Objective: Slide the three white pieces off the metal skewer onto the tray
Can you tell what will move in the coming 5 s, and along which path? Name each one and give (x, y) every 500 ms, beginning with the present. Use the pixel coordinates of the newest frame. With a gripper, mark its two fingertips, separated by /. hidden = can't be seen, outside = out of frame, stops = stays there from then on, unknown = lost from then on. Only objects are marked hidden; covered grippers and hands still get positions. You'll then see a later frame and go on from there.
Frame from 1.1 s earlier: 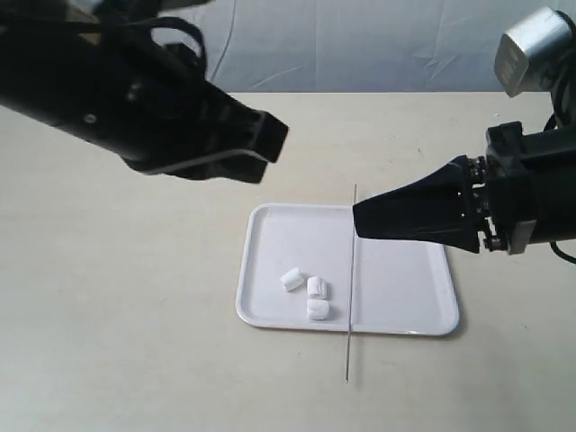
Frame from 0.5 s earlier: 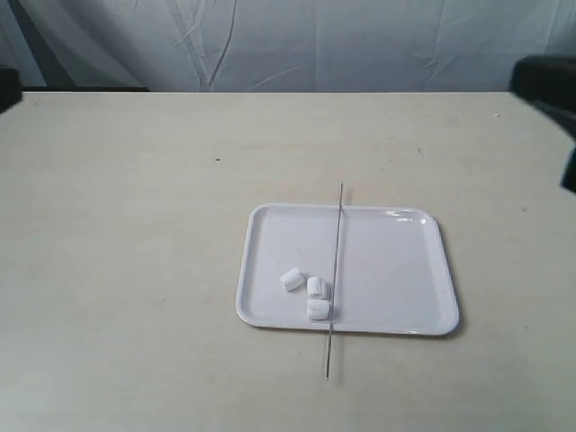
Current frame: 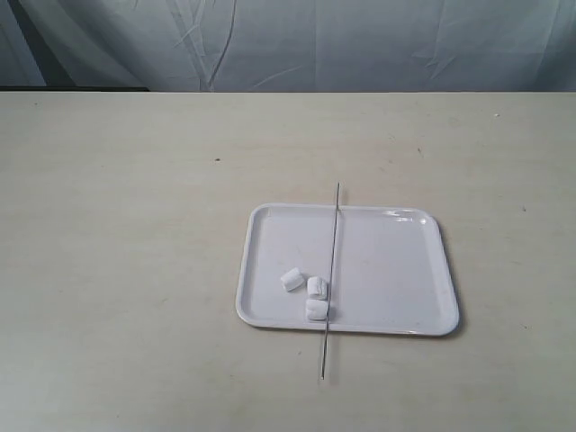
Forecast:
robot's left gripper: outside (32, 243)/(32, 244) outside outside outside outside outside outside outside stops
robot's right gripper: outside outside (573, 169)/(573, 169) outside outside outside outside outside stops

